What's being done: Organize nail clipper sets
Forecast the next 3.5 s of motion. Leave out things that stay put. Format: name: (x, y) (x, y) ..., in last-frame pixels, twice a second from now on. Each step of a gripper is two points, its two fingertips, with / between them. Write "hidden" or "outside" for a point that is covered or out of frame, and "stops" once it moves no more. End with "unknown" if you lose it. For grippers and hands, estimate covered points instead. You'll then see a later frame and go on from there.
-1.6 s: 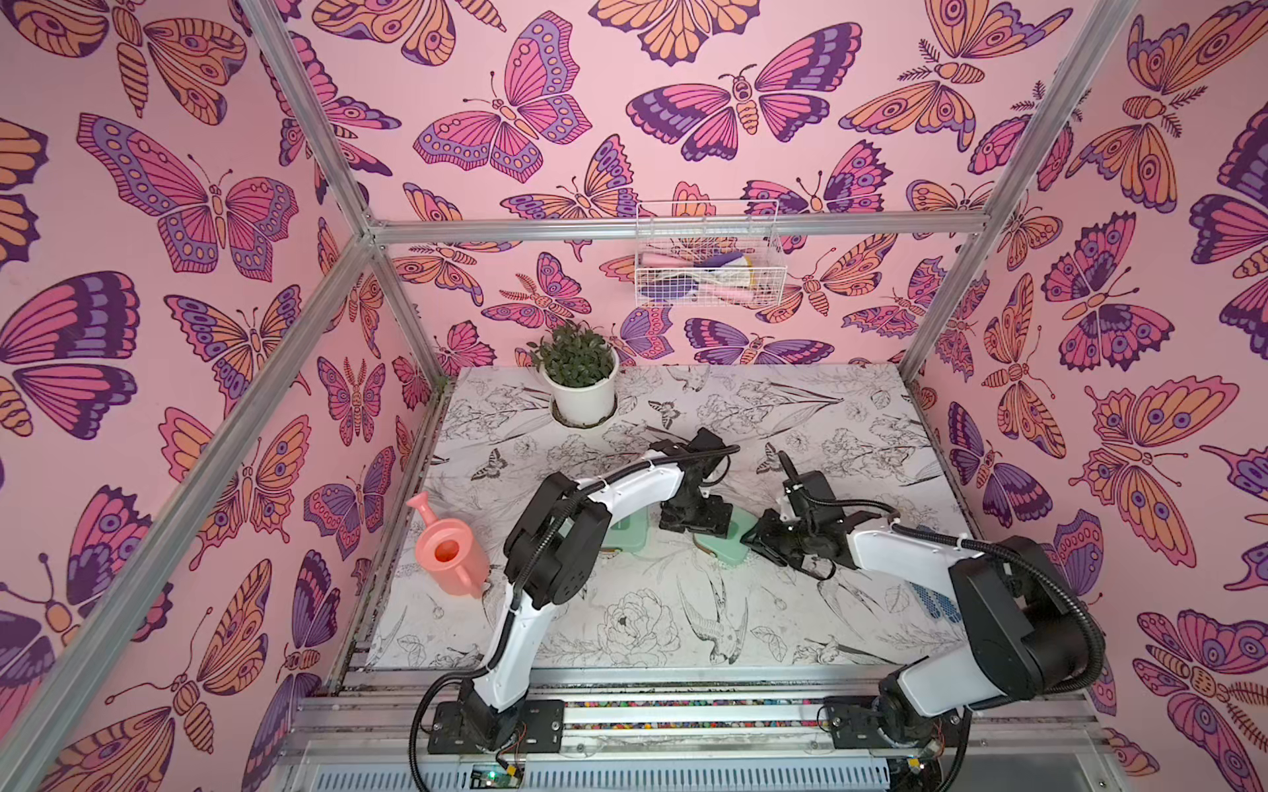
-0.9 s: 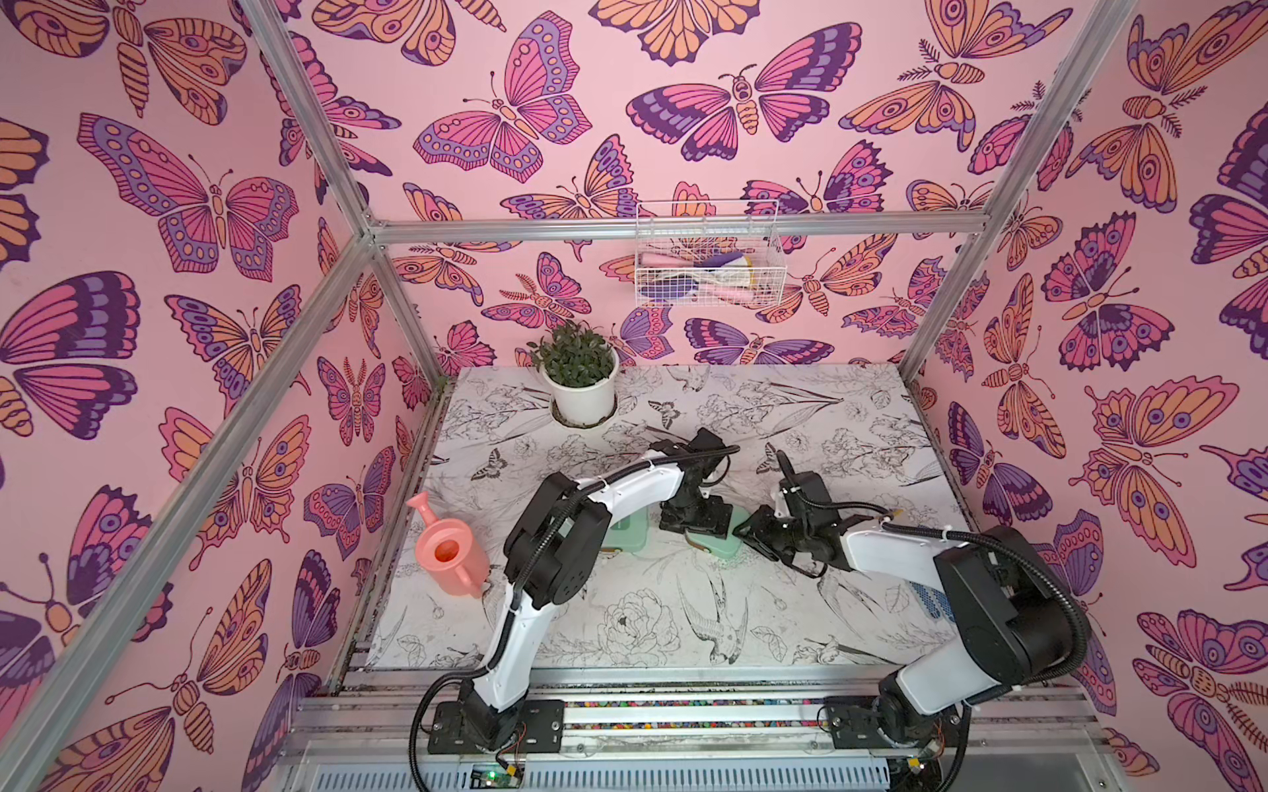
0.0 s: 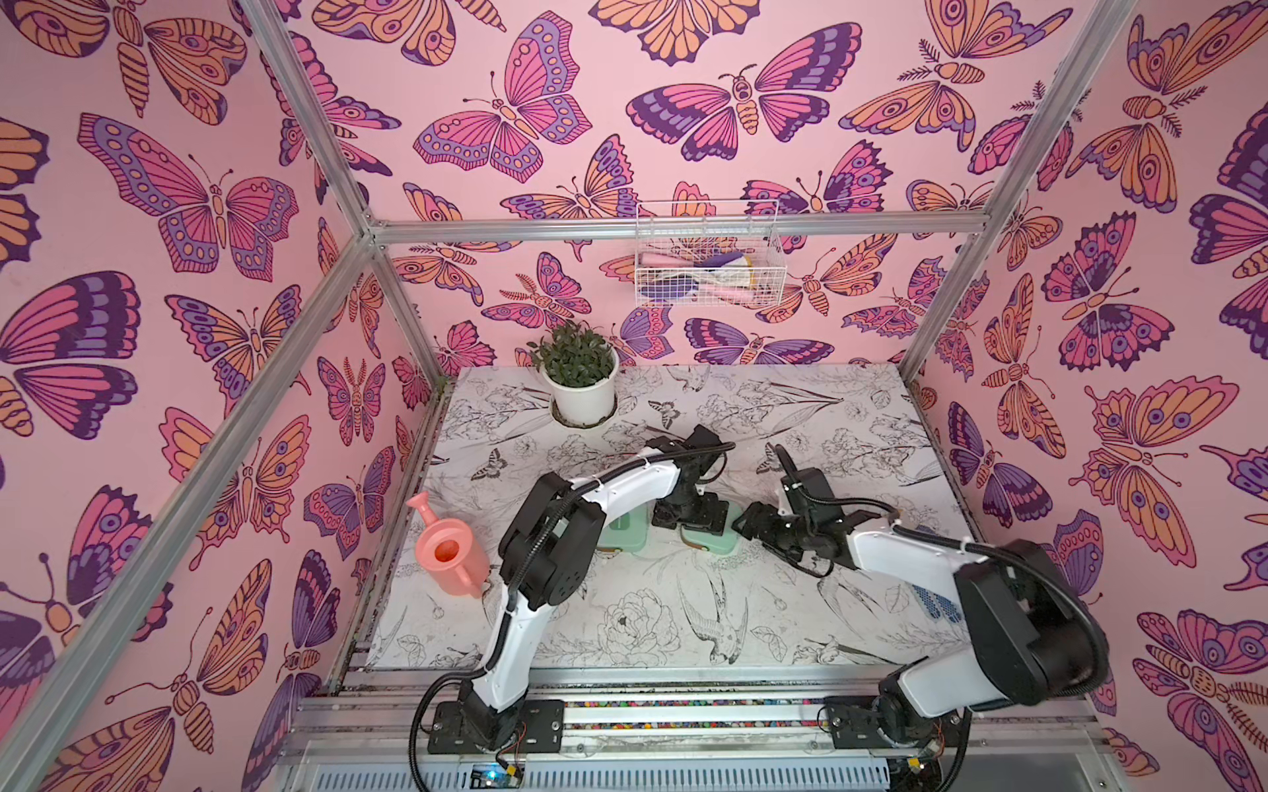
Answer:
pink watering can: (450, 552) (450, 552) (450, 552) (410, 554) stops
robot's left gripper: (678, 527)/(721, 534) (561, 403)/(620, 406) (485, 506)/(538, 496) (436, 497)/(485, 478) (436, 504)/(484, 485) (493, 485)/(541, 483) stops
robot's right gripper: (733, 525)/(760, 542) (813, 480)/(858, 483) (847, 504)/(882, 510) (857, 489)/(902, 503) (823, 466)/(867, 468) stops

